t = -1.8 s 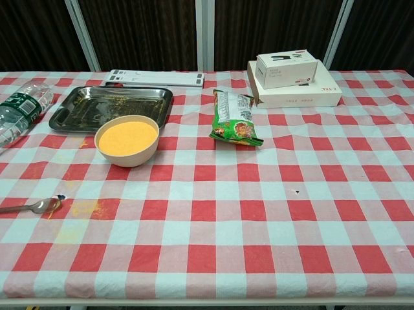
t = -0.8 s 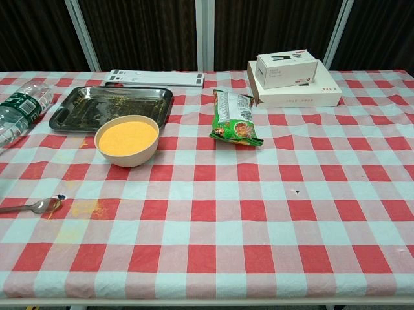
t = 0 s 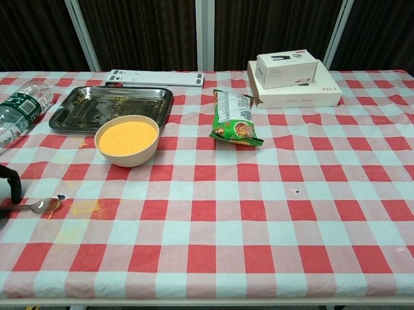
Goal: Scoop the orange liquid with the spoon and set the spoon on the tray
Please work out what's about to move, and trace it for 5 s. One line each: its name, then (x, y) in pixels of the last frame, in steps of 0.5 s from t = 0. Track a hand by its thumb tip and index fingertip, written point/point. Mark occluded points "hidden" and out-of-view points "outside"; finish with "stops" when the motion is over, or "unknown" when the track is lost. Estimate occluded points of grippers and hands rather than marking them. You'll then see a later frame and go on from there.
metal spoon: (30, 207) (30, 194) (77, 119) (97, 131) (109, 137) (108, 137) (108, 138) (107, 132) (109, 112) (114, 120) (118, 129)
left robot hand: (7, 212)/(17, 202) (8, 196)/(16, 190) (59, 119)/(65, 113) (79, 127)/(88, 121) (90, 133)/(100, 125) (88, 135)/(97, 127) (87, 136)/(94, 130) (87, 128)/(93, 122) (89, 104)/(96, 98) (95, 113)/(103, 106) (101, 124)/(108, 118)

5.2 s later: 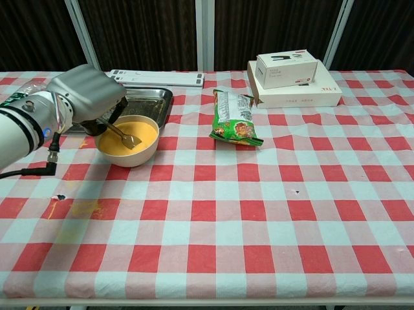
metal spoon: (119, 132) (104, 121) (112, 118) (115, 131) (115, 133) (106, 120) (101, 111) (104, 114) (104, 109) (102, 112) (98, 120)
left robot hand: (103, 128)/(111, 122) (86, 118)/(92, 110) (92, 107)/(101, 101) (97, 122)/(105, 115) (98, 127)/(105, 120) (90, 118)/(96, 112) (83, 103)/(90, 96) (90, 103)/(98, 97) (94, 99)/(103, 94) (94, 104)/(104, 98) (92, 111)/(101, 105)

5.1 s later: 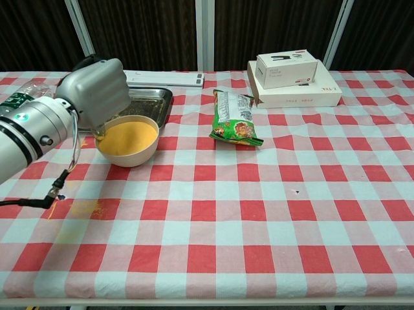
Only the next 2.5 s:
metal spoon: (98, 121) (105, 108) (117, 95) (107, 94) stops
left robot hand: (91, 112)/(101, 107) (97, 99)/(106, 93) (104, 89)/(111, 84) (91, 94)/(98, 88) (85, 90)/(98, 82) outside

